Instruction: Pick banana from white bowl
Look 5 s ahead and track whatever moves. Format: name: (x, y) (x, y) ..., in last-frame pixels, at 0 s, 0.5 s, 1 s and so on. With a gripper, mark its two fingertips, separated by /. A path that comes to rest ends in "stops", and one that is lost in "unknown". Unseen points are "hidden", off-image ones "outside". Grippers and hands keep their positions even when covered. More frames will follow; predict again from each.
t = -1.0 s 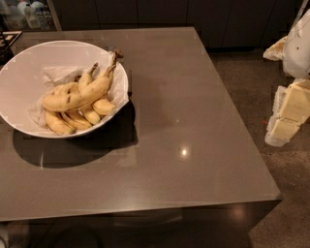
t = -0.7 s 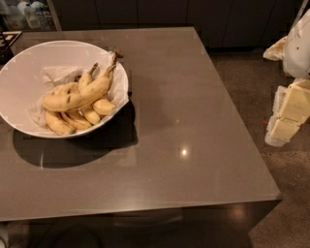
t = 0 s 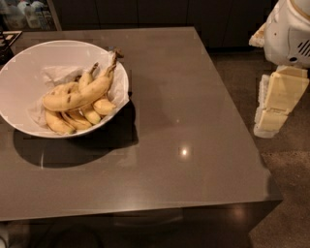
robot gripper: (263, 135)/(250, 43) (252, 129)/(235, 34) (241, 126)/(226, 27) (191, 124)/(177, 27) (173, 121)/(158, 23) (148, 113)/(135, 20) (119, 105)/(109, 18) (112, 103)/(103, 18) (100, 106)/(92, 28) (91, 110)/(82, 40) (86, 111)/(78, 46)

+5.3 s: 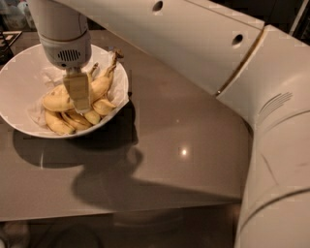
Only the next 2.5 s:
robot gripper: (83, 111)/(76, 51) (81, 112)/(74, 57) (81, 111)/(75, 70) (81, 110)/(76, 85) (80, 107)/(76, 87) (89, 109)/(85, 86)

